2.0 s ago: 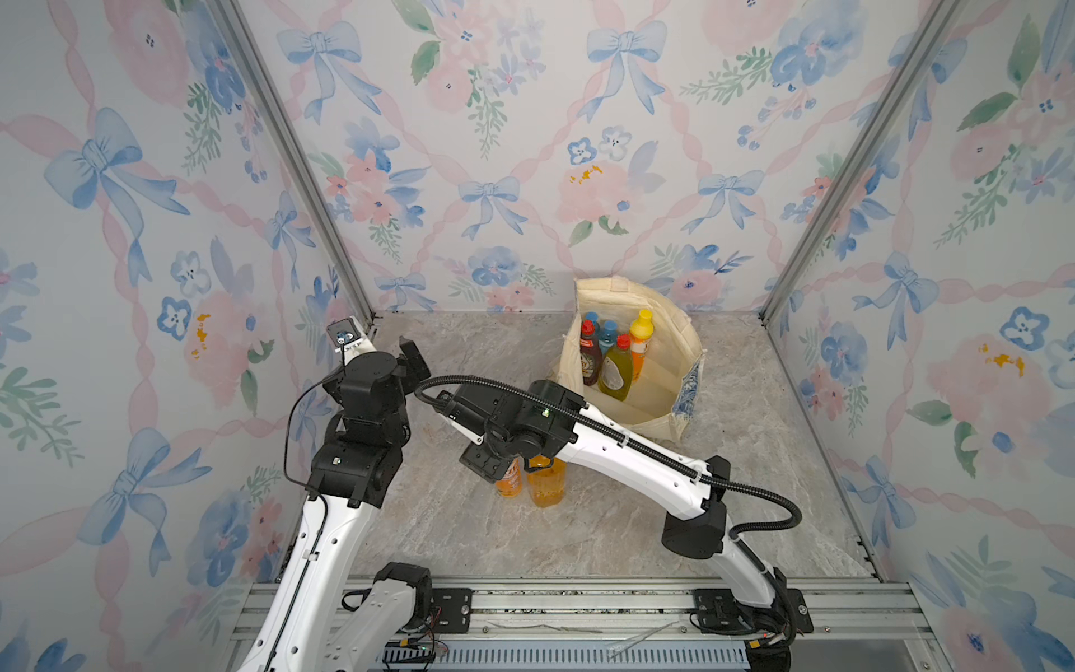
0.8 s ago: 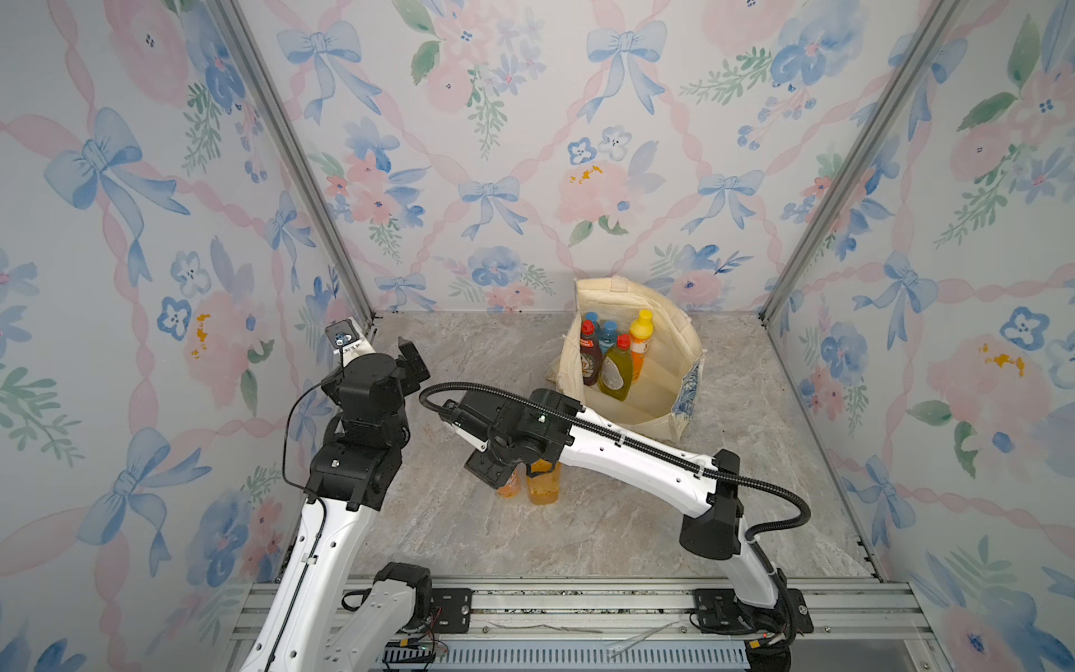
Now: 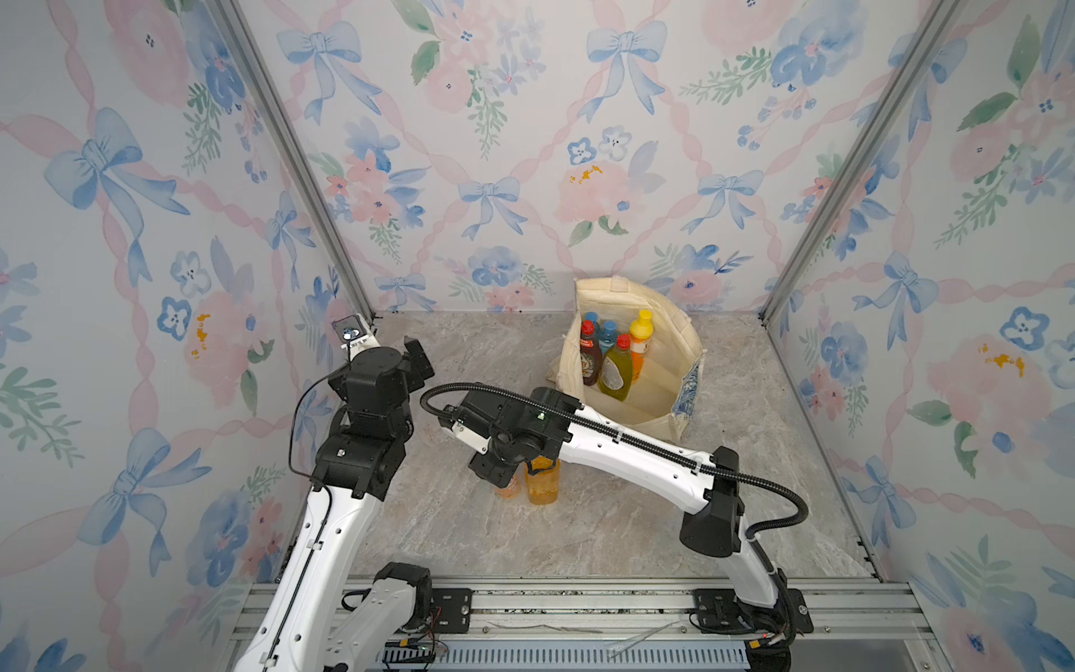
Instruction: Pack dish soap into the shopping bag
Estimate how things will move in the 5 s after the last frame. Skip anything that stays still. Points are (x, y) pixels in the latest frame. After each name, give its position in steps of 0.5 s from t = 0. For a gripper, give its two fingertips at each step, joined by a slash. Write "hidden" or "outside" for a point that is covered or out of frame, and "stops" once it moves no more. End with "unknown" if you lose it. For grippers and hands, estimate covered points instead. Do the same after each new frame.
orange bottle with yellow cap: (506, 474) (503, 479) (503, 493) (505, 503) (506, 504) (506, 505) (506, 506) (506, 506) (512, 508) (512, 495) (528, 452)
robot's left gripper: (355, 362)/(407, 340) (355, 358)/(407, 336) (354, 355)/(407, 333) (355, 354)/(408, 332) (354, 354)/(407, 332) (352, 354)/(405, 331) (352, 354)/(406, 331) (353, 353)/(406, 331) (354, 352)/(407, 330) (355, 347)/(408, 325) (356, 339)/(411, 318)
robot's right gripper: (482, 472)/(495, 450) (474, 474)/(486, 453) (475, 467)/(481, 456) (477, 475)/(484, 462) (477, 492)/(490, 460) (482, 511)/(493, 476) (485, 512)/(495, 479) (486, 502)/(493, 481) (491, 504)/(497, 482) (488, 488)/(496, 465) (517, 445)/(526, 422)

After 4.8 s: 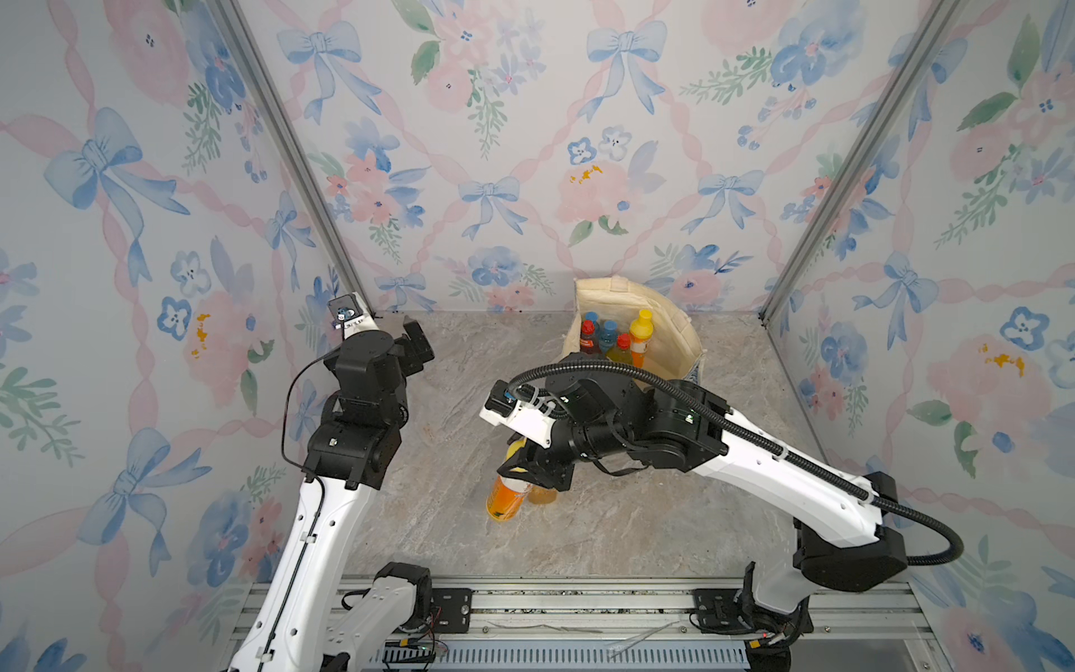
orange bottle with yellow cap: (511, 482) (566, 396) (637, 328) (644, 347) (648, 366) stops
robot's left gripper: (354, 341)/(408, 320) (364, 336)/(418, 318) (426, 322)/(477, 314) (523, 331)/(562, 334) (558, 347)/(572, 349) (577, 346)/(578, 346) (581, 347)/(582, 347) (580, 343)/(591, 345) (575, 340)/(594, 344) (542, 314)/(581, 321) (490, 300)/(535, 301)
robot's right gripper: (502, 468)/(511, 444) (564, 375)/(577, 354) (643, 300)/(664, 290) (633, 316)/(652, 309) (637, 352)/(655, 347) (640, 341)/(658, 338) (639, 347)/(656, 346) (635, 347)/(661, 345) (628, 317)/(665, 311) (585, 341)/(628, 317) (537, 423)/(566, 389)

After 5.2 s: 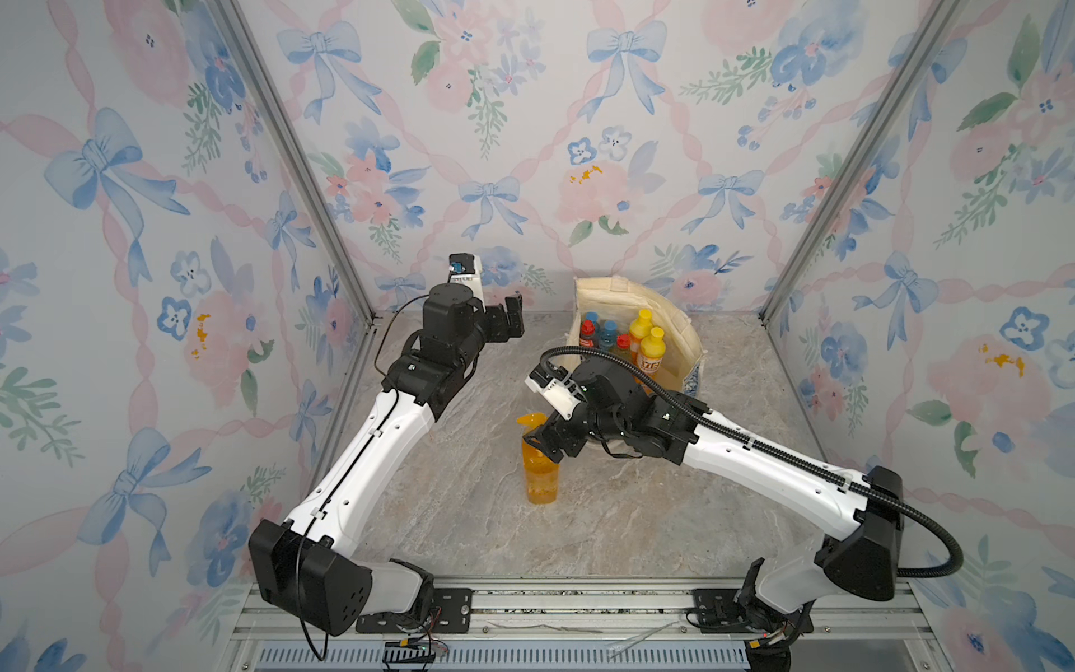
orange pump soap bottle: (541, 460) (539, 460) (539, 458) (549, 431) (583, 363) (614, 354) (642, 362) (667, 369) stops
robot's left gripper: (473, 299)/(520, 298) (464, 298)/(511, 295) (465, 300)/(512, 297) (475, 311)/(519, 309) (496, 320)/(538, 320) (533, 341)/(572, 348) (559, 365)/(581, 372) (579, 369)/(580, 369) (585, 356)/(586, 357) stops
robot's right gripper: (525, 439)/(551, 406) (519, 440)/(535, 419) (522, 434)/(530, 424) (533, 411)/(543, 401) (562, 326)/(577, 315) (625, 284)/(642, 277) (640, 322)/(656, 317) (666, 336)/(682, 333) (673, 332)/(688, 330) (662, 341)/(676, 338) (668, 340)/(682, 336)

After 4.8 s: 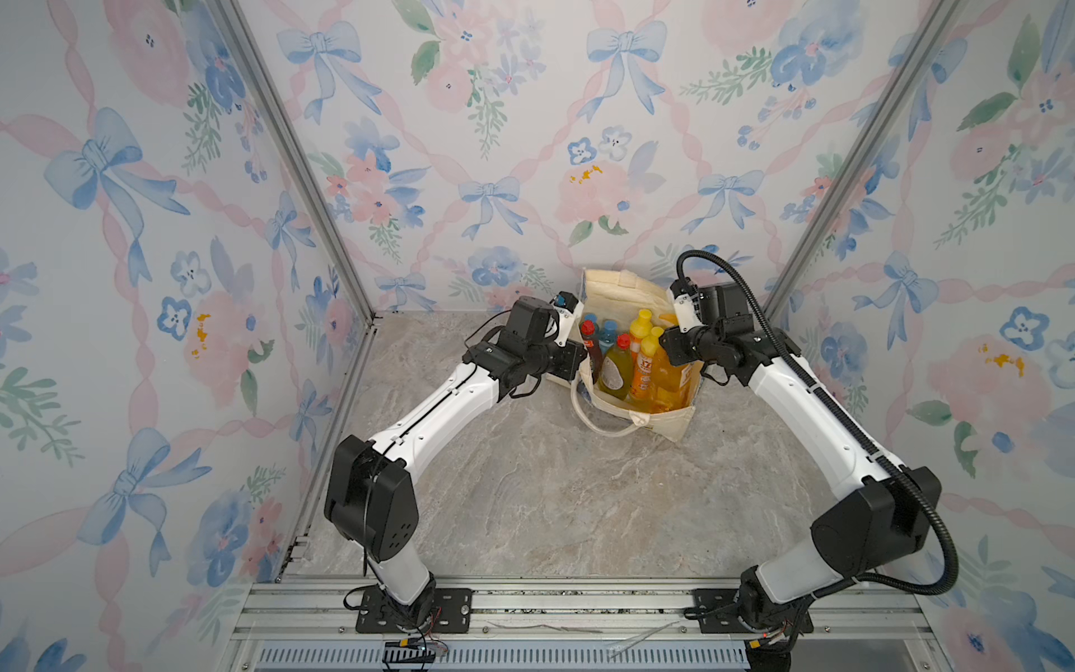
robot's right gripper: (664, 339)/(677, 335) (669, 338)/(683, 334) (669, 346)/(682, 343) (681, 337)/(696, 335) (683, 340)/(698, 340) (683, 346)/(697, 346) (679, 336)/(700, 336) (681, 323)/(707, 323) (728, 319)/(760, 327) (715, 359)/(733, 366) (722, 356)/(723, 356)

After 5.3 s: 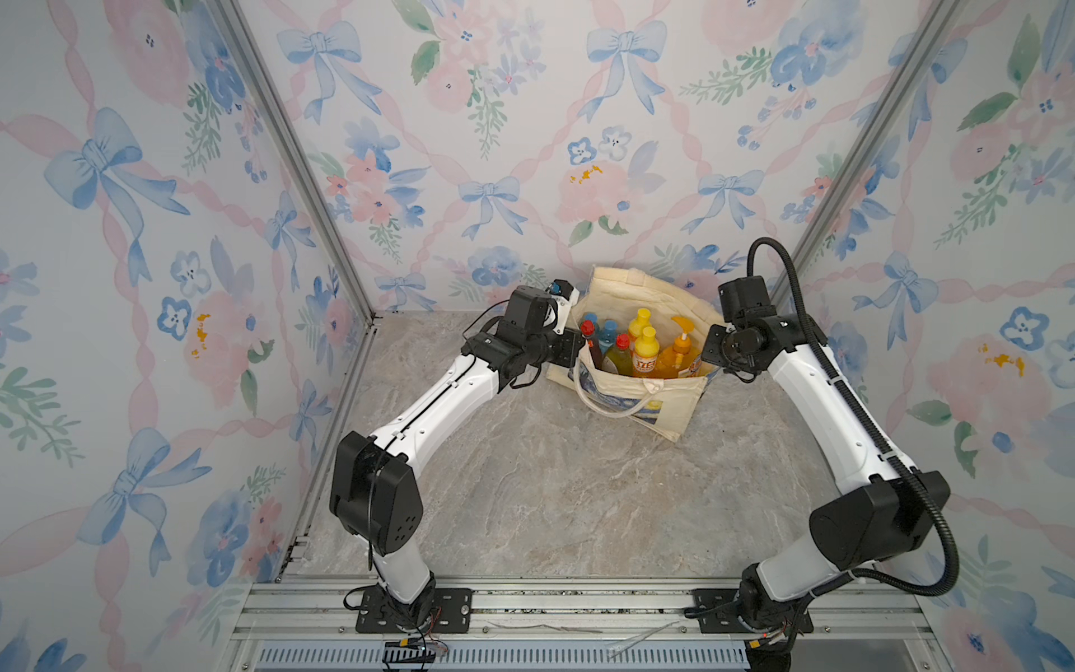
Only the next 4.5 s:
robot's left gripper: (583, 341)/(584, 342) (582, 340)/(583, 340) (580, 338)/(581, 338) (570, 332)/(589, 337) (474, 313)/(522, 315) (405, 407)/(451, 399) (400, 418)/(443, 412) (417, 414)/(459, 414) stops
robot's right gripper: (724, 354)/(725, 354) (724, 348)/(725, 348) (722, 343)/(725, 344) (711, 327)/(736, 334) (768, 350)/(809, 366) (738, 406)/(787, 422) (713, 401)/(758, 409) (705, 389)/(747, 393) (696, 383)/(738, 383) (694, 419)/(734, 419)

